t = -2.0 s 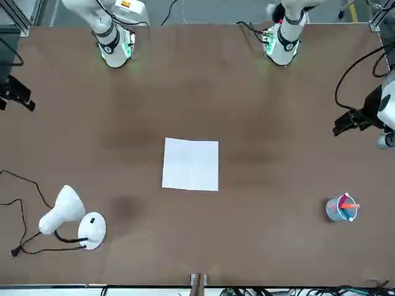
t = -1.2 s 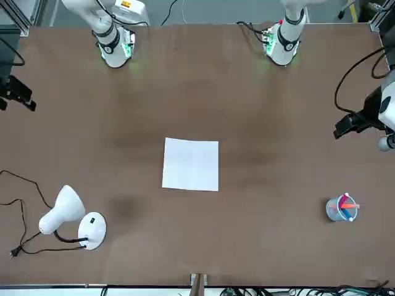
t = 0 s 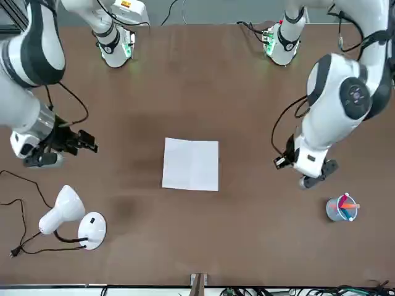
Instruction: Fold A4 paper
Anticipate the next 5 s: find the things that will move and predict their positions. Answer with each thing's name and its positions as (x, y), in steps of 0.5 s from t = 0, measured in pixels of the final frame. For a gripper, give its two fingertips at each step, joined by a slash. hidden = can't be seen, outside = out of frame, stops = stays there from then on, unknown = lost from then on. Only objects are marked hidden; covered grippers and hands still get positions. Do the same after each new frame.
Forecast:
left gripper: (96, 152)/(98, 147) (114, 164)/(115, 159) (129, 166)/(130, 162) (135, 163)/(135, 159) (140, 161)/(141, 157) (149, 161)/(150, 157) (155, 161)/(156, 157) (161, 161)/(161, 156) (164, 161)/(165, 157) stops
right gripper: (277, 168)/(275, 163) (240, 178)/(237, 174) (226, 187)/(223, 183) (219, 188)/(216, 184) (213, 189)/(210, 185) stops

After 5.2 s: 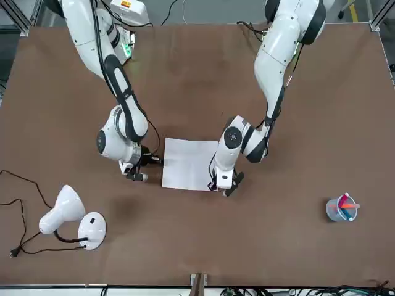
white A4 paper sheet: (191, 165) (191, 165) (191, 164) (191, 164) (192, 163) (192, 163) (193, 163) (198, 163) (200, 163) stops
left gripper: (164, 164)/(164, 160) (164, 164)/(164, 160) (165, 164)/(165, 160) (165, 163)/(165, 159) (166, 160)/(166, 156) (166, 159)/(166, 155) (169, 157)/(169, 154) (180, 155)/(180, 152) (185, 155)/(185, 152) (188, 157)/(188, 154) (191, 159)/(191, 156)

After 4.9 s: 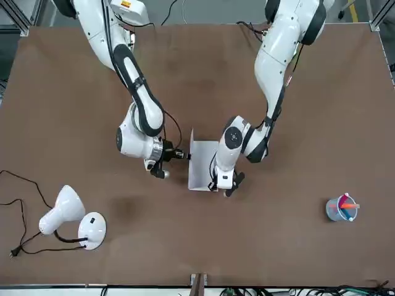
left gripper: (191, 158)/(191, 155) (193, 160)/(193, 157) (197, 159)/(198, 156) (198, 159)/(198, 156) (199, 157)/(200, 154) (199, 158)/(200, 155) (199, 159)/(200, 156) (200, 158)/(200, 155) (199, 157)/(200, 154) (199, 154)/(199, 151) (197, 150)/(198, 146)
right gripper: (212, 190)/(209, 186) (212, 191)/(209, 188) (212, 192)/(209, 188) (215, 193)/(212, 190) (223, 200)/(220, 196) (226, 201)/(223, 197) (237, 204)/(233, 200) (251, 210)/(247, 205) (267, 213)/(263, 208) (283, 216)/(278, 211) (290, 217)/(285, 212)

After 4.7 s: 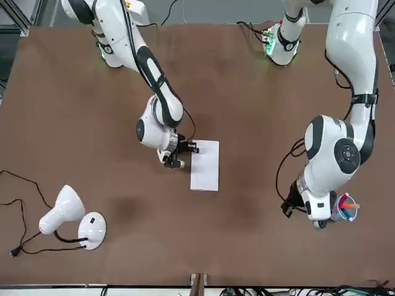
left gripper: (199, 152)/(199, 149) (196, 148)/(197, 144) (197, 146)/(198, 142) (198, 149)/(199, 145) (197, 152)/(198, 149) (199, 155)/(199, 152) (197, 162)/(198, 158) (196, 168)/(197, 165) (196, 173)/(197, 169) (197, 178)/(197, 175) (194, 185)/(196, 181)
right gripper: (288, 217)/(283, 212) (291, 217)/(286, 212) (299, 218)/(294, 213) (314, 216)/(309, 211) (331, 191)/(329, 186) (341, 155)/(338, 149) (332, 153)/(329, 147) (323, 151)/(320, 145) (321, 150)/(318, 145) (323, 151)/(321, 145) (338, 143)/(336, 137)

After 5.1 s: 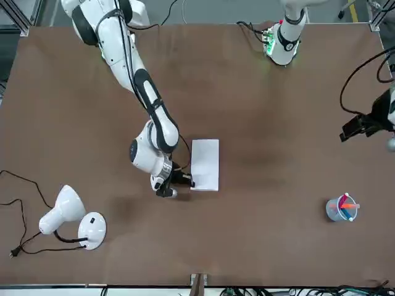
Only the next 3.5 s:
left gripper: (194, 187)/(195, 183) (192, 167)/(193, 163) (181, 148)/(182, 143) (135, 127)/(135, 121) (88, 124)/(89, 118) (54, 114)/(56, 108) (45, 112)/(46, 105) (41, 115)/(42, 109)
right gripper: (342, 141)/(339, 135) (345, 134)/(343, 128) (348, 127)/(345, 121) stops

